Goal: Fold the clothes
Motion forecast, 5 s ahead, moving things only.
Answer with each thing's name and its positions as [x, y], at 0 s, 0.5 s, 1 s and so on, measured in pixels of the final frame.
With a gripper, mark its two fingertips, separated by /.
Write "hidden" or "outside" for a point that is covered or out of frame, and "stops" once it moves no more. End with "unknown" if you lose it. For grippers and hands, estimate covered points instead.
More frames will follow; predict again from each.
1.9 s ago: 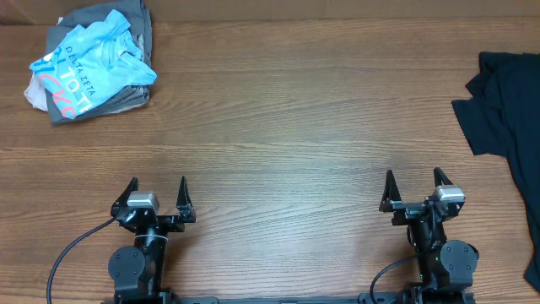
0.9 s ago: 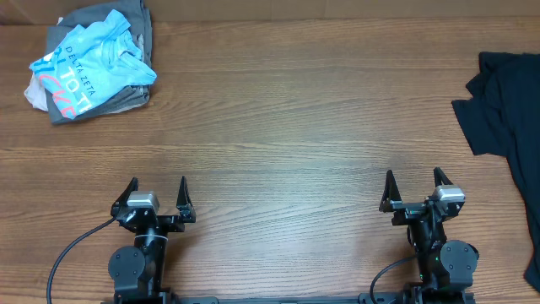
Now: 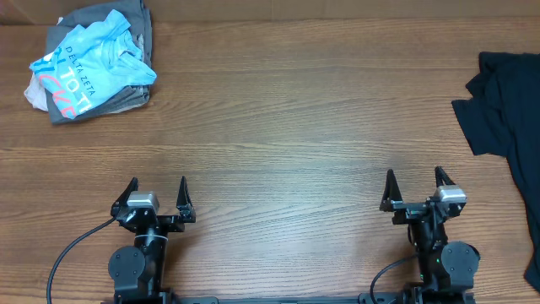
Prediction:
black t-shirt: [516, 135] [516, 135] [516, 135] [516, 135] [516, 135] [516, 135] [516, 135] [516, 135] [515, 136] [506, 139] [434, 148]
robot's right gripper: [388, 171]/[434, 167] [354, 227]/[395, 183] [356, 238]/[390, 189] [376, 208]/[414, 162] [407, 76]/[453, 84] [451, 97]/[497, 105] [462, 109]/[499, 125] [456, 113]/[489, 128] [462, 123]/[476, 129] [437, 117]/[438, 117] [310, 116]/[310, 116]

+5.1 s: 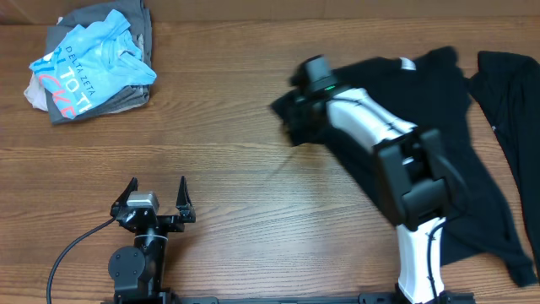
black t-shirt: [417, 150] [356, 158] [347, 160] [340, 161] [340, 161] [340, 161] [340, 161] [337, 162] [320, 167] [309, 170] [309, 170]
robot's right gripper: [286, 122]/[286, 122] [218, 157]/[218, 157] [204, 169]/[204, 169] [248, 114]/[265, 114] [276, 110]/[285, 111] [238, 145]/[240, 145] [236, 153]/[237, 154] [224, 163]/[225, 163] [197, 197]/[197, 197] [207, 175]/[231, 173] [312, 63]/[336, 75]

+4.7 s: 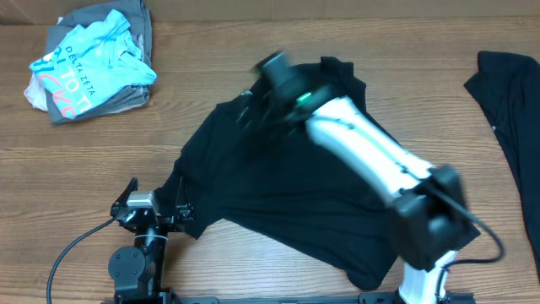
robot's right gripper: [244, 110]/[273, 113] [320, 70]/[343, 80] [332, 71]/[355, 73] [344, 71]/[353, 72] [346, 71]/[357, 72] [337, 79]/[363, 78] [347, 79]/[348, 79] [366, 79]/[366, 79] [374, 80]/[391, 87] [368, 41]/[405, 64] [373, 107]/[401, 128]

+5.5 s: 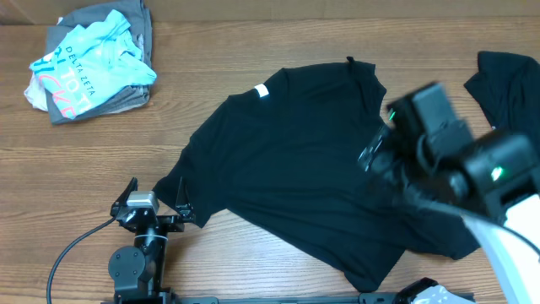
robot's left gripper: [136, 180]/[181, 177] [173, 177]/[211, 188] [160, 170]/[203, 177] [162, 179]/[200, 177] [144, 180]/[182, 175] [137, 186]/[175, 178] [154, 182]/[167, 179] [159, 179]/[159, 179] [112, 195]/[112, 195] [126, 189]/[152, 166] [151, 174]/[181, 167]
robot's right gripper: [365, 161]/[403, 186] [340, 225]/[379, 248] [332, 218]/[373, 246] [336, 221]/[379, 250] [333, 222]/[377, 249] [328, 221]/[372, 248] [327, 221]/[371, 247] [326, 220]/[370, 247] [321, 215]/[364, 241] [313, 212]/[357, 236] [311, 213]/[354, 236]

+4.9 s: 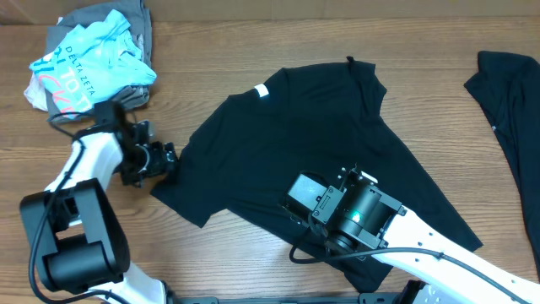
black t-shirt: [314, 167] [314, 167] [314, 167] [306, 168] [280, 170] [244, 176] stops
robot's left gripper: [149, 175]/[179, 166] [164, 177]/[168, 176] [156, 179]/[176, 176] [164, 177]/[165, 177] [123, 176]/[123, 176] [83, 206]/[83, 206] [77, 202]/[84, 178] [107, 187]/[112, 152] [161, 174]/[182, 151] [176, 175]/[203, 158] [174, 172]/[201, 155]
robot's right gripper: [311, 213]/[355, 236] [310, 213]/[354, 236] [310, 213]/[355, 236] [310, 213]/[355, 236] [311, 213]/[355, 236] [311, 208]/[355, 231] [348, 176]/[377, 195] [384, 201]/[395, 211] [374, 217]/[384, 227] [370, 218]/[378, 227] [368, 202]/[378, 213]

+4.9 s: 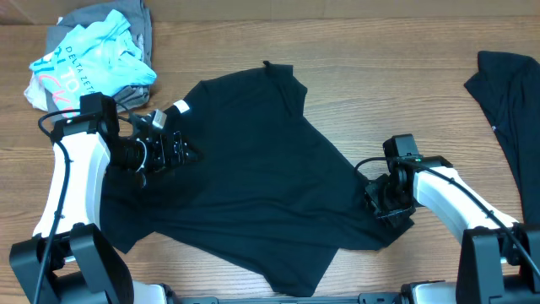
black t-shirt: [240, 177] [245, 176] [256, 171] [264, 170] [264, 170] [264, 170] [264, 170] [269, 161] [273, 156] stops
robot's left gripper: [174, 172]/[201, 156] [175, 162]/[204, 148] [201, 145]/[232, 138] [217, 150]/[254, 147] [218, 157]/[254, 153] [217, 158]/[254, 154] [217, 157]/[254, 153] [219, 149]/[255, 145] [227, 135]/[260, 126] [235, 124]/[247, 121] [234, 89]/[234, 89]
robot's right gripper: [368, 207]/[377, 218] [380, 164]/[388, 176] [380, 127]/[388, 138] [390, 77]/[401, 89] [411, 91]/[411, 91] [396, 144]/[396, 144] [388, 145]/[390, 147] [381, 102]/[384, 106] [378, 86]/[385, 94] [402, 70]/[404, 72] [372, 103]/[372, 103]

